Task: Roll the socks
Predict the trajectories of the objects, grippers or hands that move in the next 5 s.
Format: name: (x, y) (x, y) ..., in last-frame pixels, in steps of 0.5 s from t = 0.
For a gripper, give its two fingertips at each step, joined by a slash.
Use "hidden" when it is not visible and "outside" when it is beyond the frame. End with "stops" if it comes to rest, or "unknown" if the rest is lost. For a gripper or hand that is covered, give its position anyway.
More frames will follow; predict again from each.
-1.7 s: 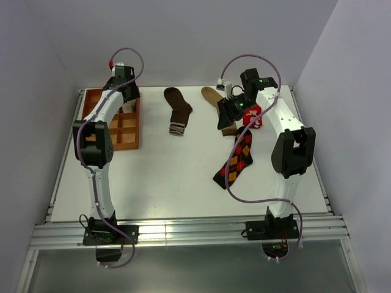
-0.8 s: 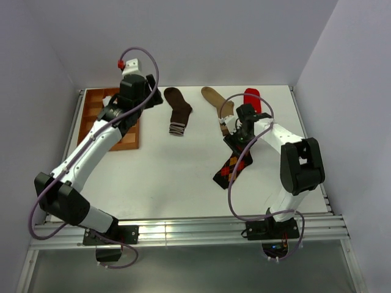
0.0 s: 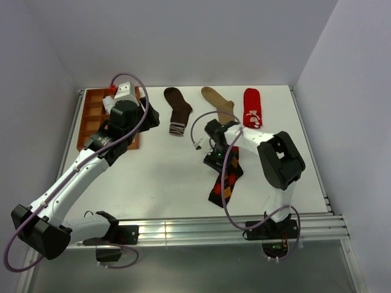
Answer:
black, red and orange argyle socks: (228, 173) (205, 159) (200, 152) (200, 151) (200, 151) (200, 151) (200, 152) (200, 157) stops
robot's left gripper: (143, 117)/(157, 113) (139, 123)/(152, 119) (140, 127)/(154, 123) (138, 119)/(152, 115) (135, 119)/(150, 114) (137, 119)/(152, 115) (140, 120)/(154, 116) (153, 125)/(164, 123) (165, 138)/(175, 139) (145, 108)/(158, 105) (138, 103)/(152, 100)
robot's right gripper: (222, 176)/(228, 166) (191, 162)/(197, 153) (194, 150)/(201, 142) (189, 170)/(195, 159) (185, 176)/(191, 165) (187, 181)/(193, 170) (189, 179)/(191, 175) (198, 184)/(199, 182) (202, 186)/(204, 182) (201, 186)/(205, 177) (195, 186)/(199, 175)

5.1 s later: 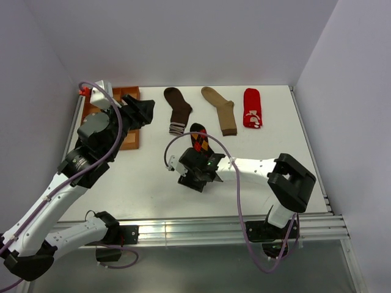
robot's left gripper: (138, 104)/(152, 100) (140, 105)/(154, 102) (148, 111)/(161, 108) (165, 136)/(172, 137) (187, 165)/(193, 168) (195, 173)/(201, 177) (197, 177)/(202, 180) (200, 179)/(202, 179) stops
robot's right gripper: (195, 187)/(199, 176) (196, 189)/(199, 179) (199, 185)/(200, 183) (204, 186)/(204, 185) (206, 185)/(206, 185) (206, 184)/(207, 184) (207, 184)/(208, 184) (207, 184)/(208, 184) (206, 177)/(209, 176) (216, 163)/(220, 159) (219, 172)/(222, 163)

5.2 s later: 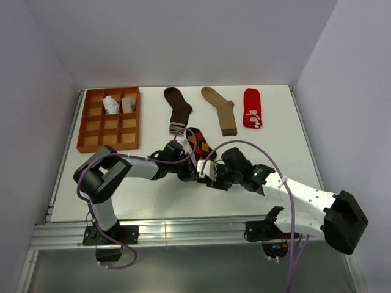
black, red and orange argyle socks: (202, 154) (204, 156) (205, 156) (205, 157) (205, 158) (207, 160) stops
robot's left gripper: (202, 178)/(202, 178) (202, 179)/(202, 179) (202, 180)/(202, 180) (201, 180)/(201, 180) (190, 180)/(194, 178) (179, 173)/(183, 171) (195, 166)/(199, 166) (209, 173)/(212, 175) (210, 174)/(214, 176) (210, 176)/(213, 178) (211, 175)/(211, 175)
robot's right gripper: (212, 183)/(214, 174) (210, 187)/(209, 178) (210, 187)/(209, 179) (206, 183)/(206, 181) (206, 186)/(206, 184) (209, 182)/(209, 181) (211, 181)/(211, 181) (212, 181)/(212, 181) (214, 180)/(214, 180) (216, 181)/(216, 181) (215, 178)/(218, 178)

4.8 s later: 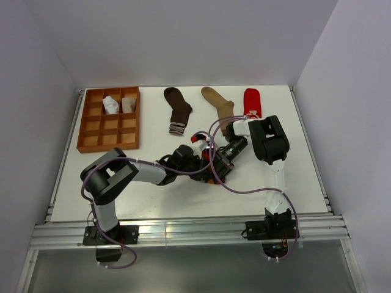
black, red and orange argyle socks: (210, 161) (210, 160) (209, 161) (208, 161) (208, 161) (208, 161) (205, 162) (206, 167) (209, 172) stops
robot's left gripper: (212, 176)/(212, 176) (210, 175)/(210, 175) (208, 177)/(208, 177) (207, 178)/(207, 178) (207, 178)/(207, 178) (207, 179)/(207, 179) (201, 179)/(205, 177) (191, 180)/(198, 177) (193, 173)/(200, 174) (205, 178)/(211, 181) (207, 183)/(212, 186)
robot's right gripper: (216, 181)/(217, 181) (217, 172)/(220, 170) (227, 165)/(232, 160) (220, 184)/(222, 173) (215, 188)/(215, 176) (213, 185)/(212, 178) (209, 181)/(209, 179) (211, 185)/(211, 183) (213, 190)/(213, 190) stops

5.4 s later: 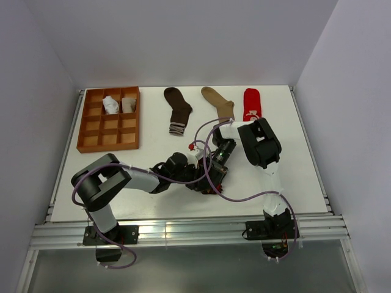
robot's left gripper: (207, 185)/(211, 187) (211, 185)/(211, 185) (209, 185)/(209, 185) (208, 185)/(208, 185) (208, 186)/(208, 186) (206, 185)/(206, 185) (196, 175)/(200, 173) (186, 171)/(189, 171) (185, 170)/(189, 170) (199, 178)/(205, 181) (205, 183)/(210, 187)
robot's right gripper: (214, 188)/(214, 188) (214, 181)/(216, 180) (230, 167)/(233, 162) (219, 188)/(220, 177) (214, 195)/(214, 184) (211, 190)/(210, 186) (208, 189)/(208, 185) (208, 187)/(208, 184) (210, 189)/(210, 188) stops

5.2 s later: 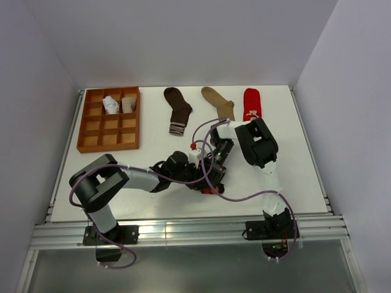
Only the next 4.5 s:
robot's left gripper: (208, 185)/(210, 186) (210, 186)/(210, 186) (209, 185)/(209, 185) (207, 182)/(207, 182) (207, 183)/(207, 183) (207, 183)/(207, 183) (207, 183)/(207, 183) (205, 181)/(205, 181) (199, 175)/(200, 174) (192, 166)/(194, 166)
robot's right gripper: (212, 189)/(213, 189) (213, 182)/(215, 181) (228, 170)/(231, 165) (222, 192)/(222, 178) (218, 193)/(217, 179) (213, 191)/(211, 177) (211, 188)/(209, 180) (210, 188)/(209, 184) stops

